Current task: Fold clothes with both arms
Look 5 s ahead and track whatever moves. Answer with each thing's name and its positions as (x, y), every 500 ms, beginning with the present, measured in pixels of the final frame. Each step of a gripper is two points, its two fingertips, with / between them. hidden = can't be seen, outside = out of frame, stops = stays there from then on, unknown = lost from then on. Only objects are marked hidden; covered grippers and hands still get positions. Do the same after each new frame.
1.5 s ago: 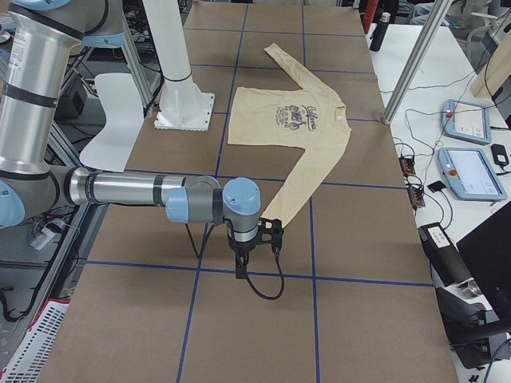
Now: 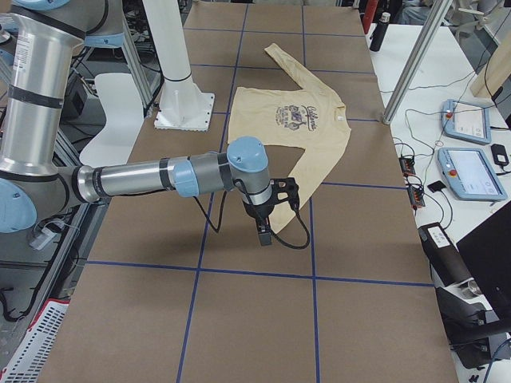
robot's right gripper: (263, 217)/(267, 243) (265, 217)/(270, 243) (267, 214)/(267, 239) (269, 209)/(267, 231) (271, 218)/(269, 237) (273, 222)/(272, 236) (275, 224)/(275, 237) (276, 229)/(275, 231) (281, 212)/(281, 212) (306, 155)/(306, 155) (313, 101)/(313, 101)

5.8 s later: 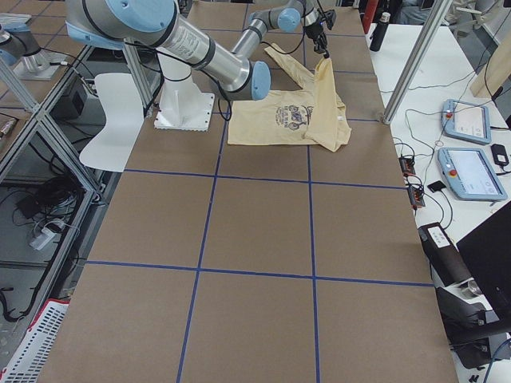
robot's left gripper: outside outside outside outside/(297, 2) (295, 12)/(288, 19) (291, 22)/(284, 28) (287, 31)/(280, 38) (282, 39)/(275, 45) (278, 45)/(273, 49) (274, 47)/(274, 47) (273, 45)/(273, 45)
robot's right gripper: (327, 58)/(327, 58) (324, 45)/(322, 49) (326, 31)/(320, 41) (328, 54)/(323, 64) (316, 98)/(318, 111) (300, 146)/(306, 164) (279, 192)/(286, 215) (276, 197)/(283, 220) stops

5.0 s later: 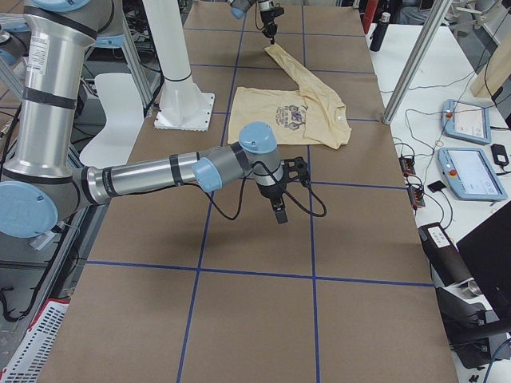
robot's left gripper: (273, 45)/(273, 45) (286, 47)/(286, 47) (305, 52)/(305, 52) (322, 69)/(322, 69) (322, 98)/(322, 98) (319, 109)/(318, 113) (317, 102)/(315, 113) (305, 86)/(300, 96) (284, 66)/(278, 73) (265, 66)/(260, 73) (246, 76)/(243, 84)
robot's right gripper: (277, 198)/(283, 221) (277, 199)/(283, 223) (276, 201)/(282, 225) (276, 203)/(282, 226) (277, 202)/(282, 226) (278, 202)/(283, 225) (282, 192)/(286, 215) (283, 161)/(284, 184) (268, 139)/(266, 159) (248, 136)/(244, 154) (239, 136)/(235, 152)

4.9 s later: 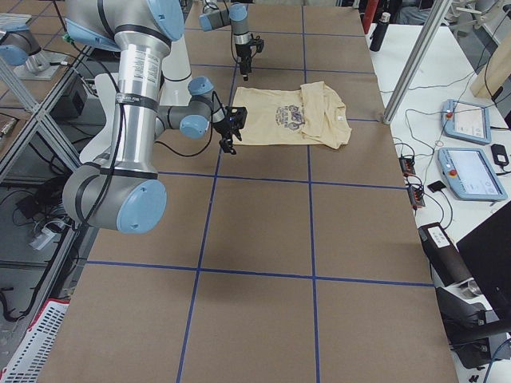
robot's left gripper: (250, 74)/(246, 81) (240, 82)/(239, 87) (239, 85)/(239, 90) stops

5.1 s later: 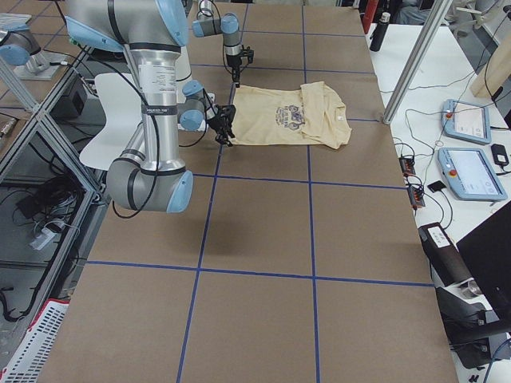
cream long-sleeve printed shirt: (288, 117) (288, 117) (284, 115) (274, 111) (263, 108) (261, 107) (269, 111) (276, 111) stops
robot's left gripper: (238, 88)/(238, 88) (238, 88)/(238, 88) (238, 88)/(238, 88) (237, 82)/(237, 83) (224, 55)/(224, 55) (220, 49)/(220, 49) (256, 63)/(256, 63) (281, 60)/(281, 60) (293, 75)/(293, 75) (298, 82)/(298, 82) (298, 71)/(294, 77)
robot's right gripper: (233, 138)/(231, 146) (233, 140)/(231, 147) (233, 143)/(232, 143) (235, 132)/(235, 133) (216, 105)/(216, 105) (213, 102)/(213, 102) (254, 111)/(254, 111) (283, 116)/(283, 116) (295, 124)/(294, 124) (304, 134)/(303, 137) (309, 124)/(306, 137)

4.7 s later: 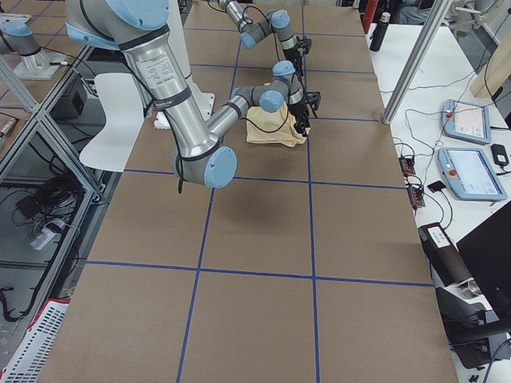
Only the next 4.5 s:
cream long-sleeve printed shirt: (277, 114) (277, 114) (277, 114) (277, 114) (277, 114) (277, 113) (276, 111) (288, 104) (303, 97) (309, 94)
robot's left gripper: (301, 77)/(300, 81) (290, 66)/(285, 73) (266, 78)/(262, 84) (255, 86)/(252, 90) (253, 89)/(251, 92) (253, 90)/(253, 91) (265, 84)/(265, 84) (304, 74)/(304, 75) (339, 68)/(339, 70) (337, 58)/(332, 68)
robot's right gripper: (308, 128)/(305, 136) (304, 126)/(302, 141) (297, 129)/(296, 144) (297, 129)/(296, 144) (297, 129)/(296, 144) (297, 130)/(296, 145) (297, 129)/(296, 145) (297, 129)/(296, 144) (297, 126)/(296, 142) (302, 112)/(297, 127)

